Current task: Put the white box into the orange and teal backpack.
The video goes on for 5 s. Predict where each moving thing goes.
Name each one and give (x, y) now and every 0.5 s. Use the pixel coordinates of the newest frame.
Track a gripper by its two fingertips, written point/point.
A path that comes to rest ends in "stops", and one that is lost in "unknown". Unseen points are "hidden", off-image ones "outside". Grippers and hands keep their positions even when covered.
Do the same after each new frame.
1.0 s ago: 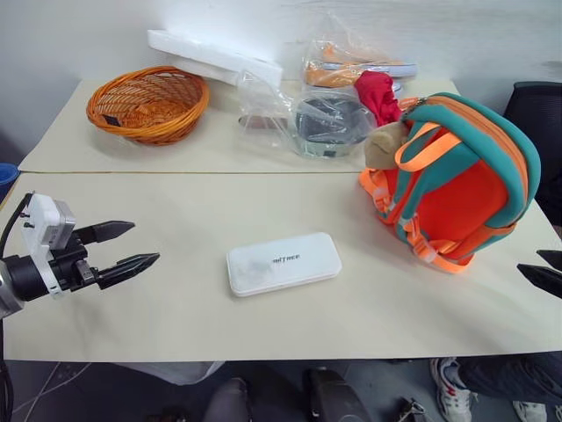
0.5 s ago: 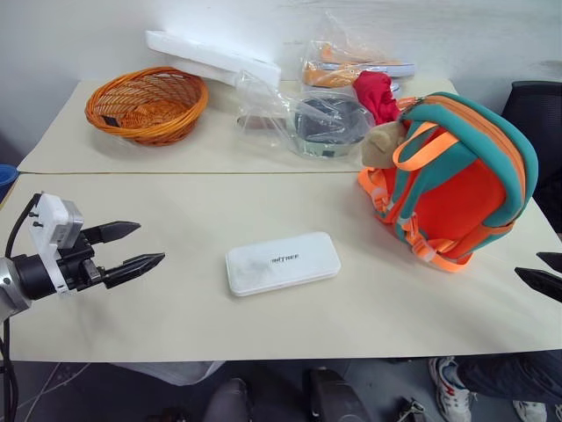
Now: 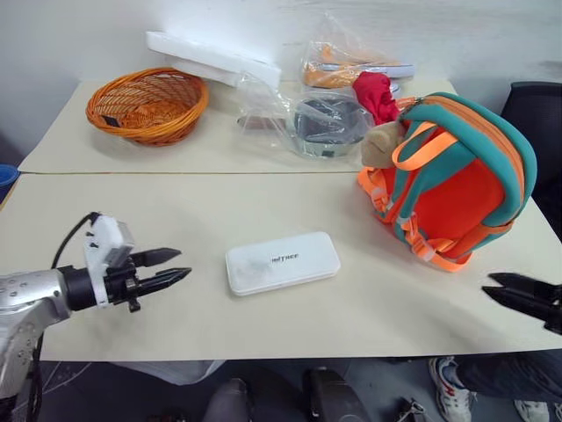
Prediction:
white box: (284, 264) (284, 264) (286, 254) (286, 251) (290, 250) (292, 246) (251, 208) (234, 161) (225, 142) (248, 142) (272, 142)
orange and teal backpack: (457, 178) (457, 178) (454, 177) (453, 177) (464, 180) (468, 179) (459, 178) (465, 167) (458, 170) (443, 188) (428, 206)
beige plush keychain: (385, 146) (385, 146) (383, 145) (382, 144) (395, 148) (398, 147) (389, 144) (405, 122) (391, 129) (381, 165) (371, 200)
left gripper: (182, 252)/(192, 269) (216, 266)/(220, 271) (230, 247)/(232, 249) (207, 256)/(220, 263) (241, 244)/(249, 240) (263, 249)/(271, 245) (223, 215)/(229, 211) (202, 173)/(206, 168) (198, 152)/(203, 147) (214, 149)/(222, 150) (229, 146)/(242, 154)
right gripper: (487, 275)/(481, 288) (376, 255)/(373, 259) (343, 255)/(341, 257) (348, 252)/(345, 254) (342, 251)/(341, 254) (354, 253)/(352, 256) (442, 205)/(407, 215) (409, 165)/(372, 178) (395, 182)/(363, 190) (402, 211)/(378, 225) (410, 239)/(393, 259)

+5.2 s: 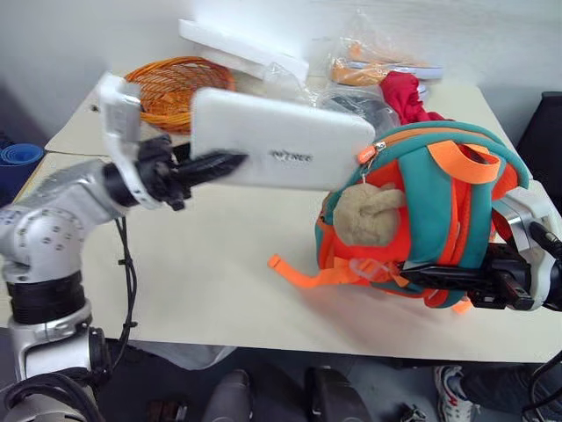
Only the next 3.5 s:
white box: (281, 142) (330, 166) (381, 190) hidden hidden hidden hidden hidden
orange and teal backpack: (421, 213) (430, 212) (440, 213) (432, 209) (423, 207) (423, 208) (425, 211) (417, 210)
beige plush keychain: (367, 215) (365, 216) (366, 224) (360, 213) (338, 172) (330, 163) (330, 178) (296, 234)
left gripper: (235, 145)/(249, 156) (300, 164)/(310, 178) (365, 182)/(371, 197) (346, 154)/(357, 181) (317, 146)/(330, 185) (331, 154)/(341, 194) (324, 161)/(337, 188) (296, 223)/(300, 241)
right gripper: (413, 251)/(400, 273) (411, 250)/(398, 272) (410, 250)/(396, 269) (402, 246)/(388, 264) (398, 243)/(385, 262) (394, 240)/(381, 258) (393, 244)/(380, 262) (395, 250)/(381, 268)

